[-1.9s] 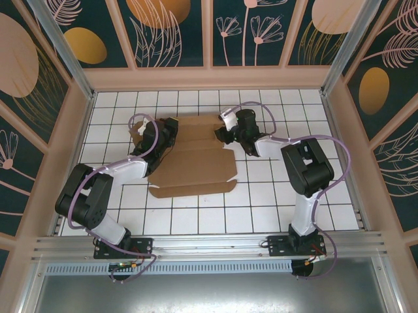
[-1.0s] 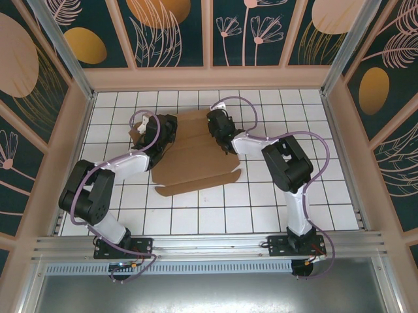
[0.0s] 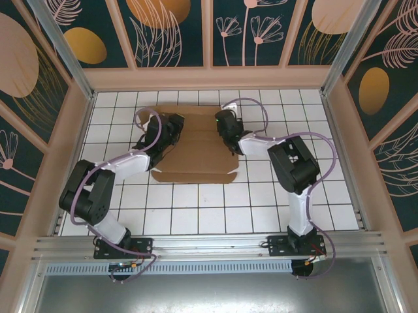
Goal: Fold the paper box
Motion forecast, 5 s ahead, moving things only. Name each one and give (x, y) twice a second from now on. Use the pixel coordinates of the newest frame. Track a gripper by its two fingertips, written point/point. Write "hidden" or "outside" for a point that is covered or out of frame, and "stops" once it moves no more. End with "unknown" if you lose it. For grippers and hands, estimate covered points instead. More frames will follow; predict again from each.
brown cardboard box: (191, 143) (200, 150) (201, 152) (199, 152) (197, 152) (194, 152) (193, 150) stops
robot's left gripper: (180, 123)/(181, 118) (152, 125)/(166, 117) (162, 129)/(176, 121) (156, 121)/(171, 115) (157, 125)/(172, 119) (162, 122)/(167, 118) (148, 121)/(156, 116) (154, 140)/(154, 140) (144, 138)/(144, 138) (146, 139)/(147, 138) (150, 139)/(150, 139)

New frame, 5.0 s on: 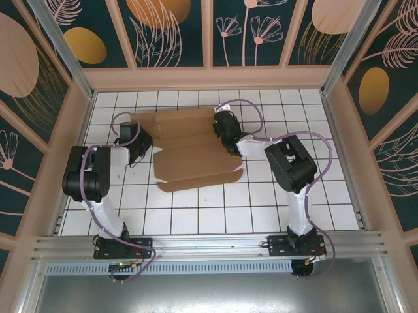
robot's left gripper: (150, 139)/(150, 139) (165, 140)/(165, 140) (165, 141)/(165, 141) (127, 133)/(127, 133) (116, 136)/(119, 133) (119, 130)/(123, 127) (136, 127)/(141, 125) (150, 128)/(154, 127) (154, 127)/(158, 127) (156, 128)/(163, 129) (150, 122)/(160, 124)

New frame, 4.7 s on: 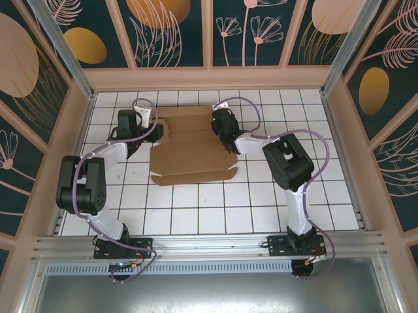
robot's left gripper: (152, 126)/(161, 127) (150, 124)/(159, 125) (153, 120)/(154, 120) (153, 118)/(154, 118) (153, 117)/(154, 116) (145, 124)/(155, 121) (140, 127)/(150, 124) (139, 101)/(151, 97) (143, 97)/(155, 93) (150, 102)/(160, 99) (151, 103)/(159, 100)
robot's right gripper: (223, 118)/(224, 118) (223, 118)/(224, 118) (222, 119)/(223, 118) (222, 118)/(224, 118) (222, 117)/(223, 117) (222, 117)/(224, 117) (221, 121)/(230, 119) (219, 133)/(234, 127) (214, 131)/(230, 123) (224, 108)/(234, 107) (222, 113)/(232, 112)

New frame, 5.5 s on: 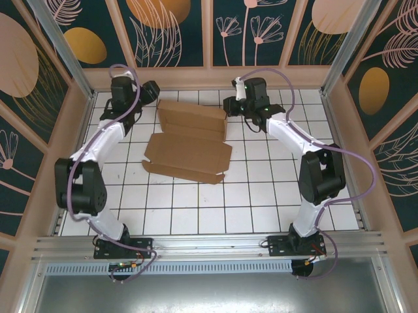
brown cardboard box: (189, 142) (188, 139) (186, 136) (184, 133) (185, 135) (186, 137) (189, 136) (197, 133) (203, 134) stops
robot's left gripper: (145, 90)/(155, 85) (145, 105)/(152, 99) (140, 94)/(148, 88) (135, 90)/(144, 84) (127, 112)/(137, 104) (125, 134)/(135, 125) (125, 138)/(135, 129) (121, 139)/(135, 127) (127, 137)/(143, 129) (137, 126)/(156, 127) (145, 124)/(160, 132)
robot's right gripper: (225, 104)/(227, 103) (221, 109)/(221, 109) (231, 102)/(231, 102) (208, 165)/(209, 165) (210, 125)/(224, 119) (218, 139)/(225, 136) (222, 139)/(223, 138) (232, 143)/(236, 141) (234, 144)/(248, 143) (238, 117)/(251, 111) (248, 122)/(258, 110)

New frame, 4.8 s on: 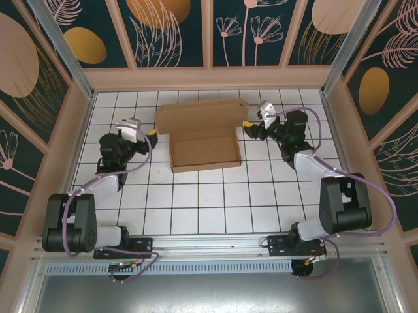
brown cardboard box: (203, 134) (203, 134) (203, 134) (202, 132) (199, 128) (194, 126) (194, 124) (193, 129) (192, 136) (190, 140) (189, 144)
robot's left gripper: (138, 125)/(154, 130) (148, 119)/(161, 127) (153, 113)/(162, 119) (157, 117)/(159, 119) (161, 116)/(162, 117) (157, 115)/(159, 115) (159, 111)/(161, 111) (159, 121)/(162, 121) (158, 130)/(160, 129) (157, 134)/(159, 133) (157, 137)/(158, 137)
robot's right gripper: (244, 122)/(254, 111) (246, 115)/(256, 104) (239, 116)/(245, 107) (238, 113)/(238, 113) (236, 111)/(236, 111) (229, 112)/(229, 112) (226, 106)/(227, 106) (226, 112)/(226, 113) (225, 120)/(225, 120) (224, 125)/(224, 125) (221, 129)/(223, 130)

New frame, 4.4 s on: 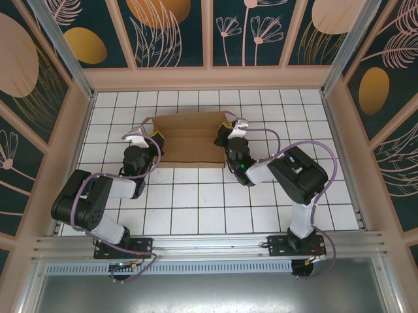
brown cardboard box: (191, 140) (189, 144) (188, 148) (186, 152) (186, 144) (185, 140) (185, 140) (185, 140) (185, 137) stops
robot's left gripper: (157, 133)/(160, 132) (157, 136)/(158, 136) (158, 148)/(160, 148) (155, 151)/(156, 150) (154, 150)/(154, 150) (146, 138)/(155, 137) (139, 132)/(150, 135) (137, 133)/(147, 137) (138, 120)/(147, 125) (133, 121)/(143, 125) (142, 120)/(146, 123)
robot's right gripper: (224, 124)/(224, 124) (221, 127)/(223, 128) (222, 137)/(224, 138) (217, 141)/(222, 142) (221, 140)/(231, 140) (234, 121)/(245, 116) (232, 127)/(240, 116) (229, 122)/(236, 110) (221, 124)/(225, 114) (222, 121)/(224, 116) (220, 119)/(221, 118)

